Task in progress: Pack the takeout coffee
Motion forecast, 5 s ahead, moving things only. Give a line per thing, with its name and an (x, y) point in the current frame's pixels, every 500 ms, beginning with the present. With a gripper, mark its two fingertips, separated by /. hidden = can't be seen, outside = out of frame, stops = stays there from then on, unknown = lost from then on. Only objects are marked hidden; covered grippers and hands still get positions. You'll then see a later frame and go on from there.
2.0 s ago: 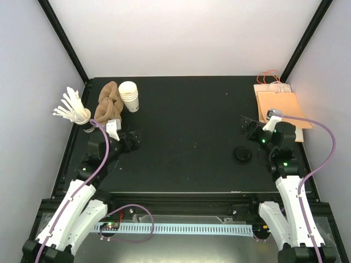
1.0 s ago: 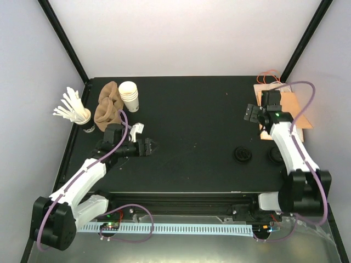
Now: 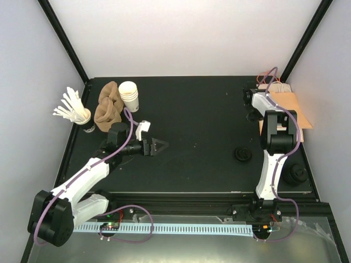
orange paper bag with white handles: (282, 110) (282, 110) (284, 108) (271, 106) (236, 114) (201, 122) (178, 128) (178, 132) (177, 136) (176, 132) (183, 142)
robot's left gripper: (159, 142)/(168, 144) (159, 140)/(168, 143) (160, 140)/(169, 143) (157, 139)/(167, 142) (143, 138)/(154, 144) (134, 134)/(148, 138) (149, 126)/(155, 129) (152, 129)/(152, 130) (155, 132)/(155, 133) (160, 132)/(161, 132) (170, 142)/(171, 143)
robot's right gripper: (262, 119)/(275, 118) (262, 116)/(274, 114) (269, 116)/(273, 115) (269, 95)/(269, 95) (223, 96)/(223, 96) (198, 134)/(198, 134) (199, 150)/(199, 150) (198, 153)/(203, 142) (204, 131)/(215, 121) (203, 116)/(208, 122) (210, 105)/(209, 116)

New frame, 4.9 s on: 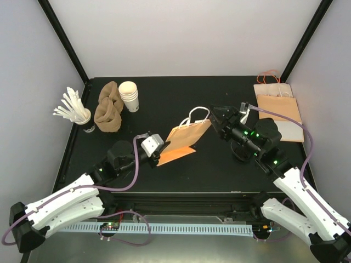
orange paper bag with white handles: (183, 141) (186, 145) (188, 145) (190, 145) (192, 145) (190, 145) (179, 139) (169, 135) (171, 144) (173, 149) (169, 155)
robot's left gripper: (169, 141)/(170, 142) (175, 146)/(176, 147) (170, 140)/(183, 159) (181, 138)/(192, 155) (194, 145)/(203, 159) (195, 147)/(201, 154) (174, 129)/(174, 129) (162, 118)/(163, 118) (176, 142)/(177, 142) (180, 150)/(180, 150) (183, 149)/(183, 149)
robot's right gripper: (211, 106)/(210, 117) (209, 106)/(208, 113) (206, 117)/(206, 117) (202, 128)/(202, 128) (204, 130)/(204, 130) (204, 129)/(204, 129) (209, 137)/(209, 137) (211, 158)/(213, 161) (210, 141)/(218, 144) (200, 137)/(211, 141) (195, 146)/(204, 150)

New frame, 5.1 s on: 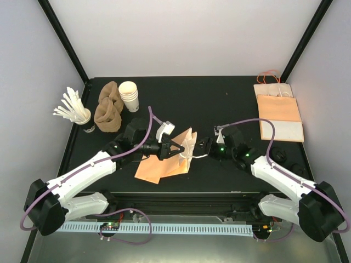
orange paper bag with white handles: (167, 157) (170, 157) (172, 157) (172, 156) (170, 155) (167, 150) (169, 145) (171, 137) (172, 141) (180, 148) (179, 150)
robot's left gripper: (183, 149)/(184, 149) (184, 151)/(184, 151) (184, 152)/(184, 153) (181, 153)/(182, 155) (176, 137)/(185, 143) (172, 137)/(181, 142) (164, 135)/(165, 136) (156, 120)/(157, 120) (159, 126)/(159, 127) (170, 133)/(170, 134) (180, 142)/(180, 143)
robot's right gripper: (195, 145)/(204, 149) (192, 143)/(199, 146) (190, 145)/(198, 149) (196, 149)/(197, 149) (189, 144)/(189, 144) (182, 141)/(182, 141) (186, 140)/(186, 140) (198, 145)/(199, 145) (193, 152)/(204, 149) (194, 158)/(210, 149) (192, 144)/(211, 145)

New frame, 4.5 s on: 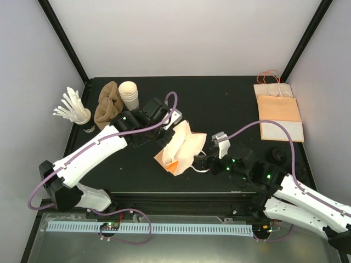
orange paper bag with white handles: (180, 148) (179, 150) (177, 153) (176, 150) (179, 145) (175, 140) (165, 137) (165, 136) (175, 136) (175, 131) (176, 125)
robot's left gripper: (170, 134)/(171, 134) (181, 143)/(181, 143) (180, 144)/(180, 144) (179, 143)/(180, 143) (176, 130)/(176, 130) (177, 132)/(177, 132) (179, 131)/(179, 131) (179, 132)/(179, 132) (178, 129)/(178, 129) (182, 126)/(182, 126) (185, 128)/(185, 129)
robot's right gripper: (194, 158)/(210, 149) (192, 143)/(211, 145) (198, 133)/(214, 135) (184, 129)/(184, 129) (190, 144)/(190, 144) (198, 144)/(198, 144) (182, 140)/(182, 140) (175, 140)/(175, 140) (185, 135)/(185, 135) (178, 141)/(178, 141) (179, 144)/(179, 144)

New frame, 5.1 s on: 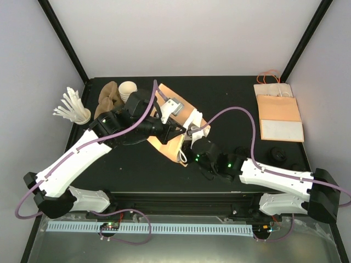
orange paper bag with white handles: (176, 124) (181, 137) (193, 137) (184, 141) (180, 139) (193, 142) (196, 144) (192, 148) (188, 152) (182, 155) (181, 156)
robot's left gripper: (185, 130)/(185, 130) (177, 130)/(178, 130) (172, 129)/(172, 129) (179, 131)/(180, 131) (188, 132)/(188, 133) (192, 134)/(192, 135) (194, 138)/(194, 138) (194, 140)/(194, 140) (194, 144)/(194, 145) (170, 137)/(181, 139) (144, 148)/(145, 148)
robot's right gripper: (180, 142)/(180, 142) (189, 137)/(189, 137) (205, 139)/(205, 139) (191, 144)/(192, 144) (185, 143)/(186, 143) (190, 142)/(190, 142) (190, 136)/(190, 136) (191, 150)/(191, 150) (187, 157)/(187, 157) (183, 161)/(183, 161) (180, 161)/(180, 161)

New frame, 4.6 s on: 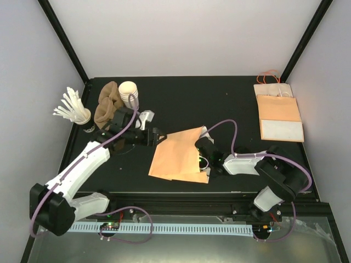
orange paper bag with white handles: (180, 156) (181, 156) (182, 156) (185, 154) (189, 153) (189, 152) (192, 151) (192, 149) (192, 148) stops
robot's left gripper: (156, 137)/(167, 137) (142, 148)/(143, 148) (147, 156)/(148, 156) (159, 159)/(160, 158) (163, 162)/(164, 162) (164, 164)/(165, 164) (165, 165)/(166, 164) (165, 165)/(168, 164) (163, 160)/(170, 162) (154, 131)/(165, 134) (160, 118)/(171, 121)
robot's right gripper: (181, 161)/(181, 161) (180, 161)/(180, 161) (178, 161)/(178, 161) (173, 160)/(173, 160) (168, 161)/(168, 161) (171, 161)/(171, 161) (180, 162)/(180, 162) (185, 157)/(185, 157) (186, 158)/(186, 158) (184, 156)/(184, 156) (183, 156)/(184, 156)

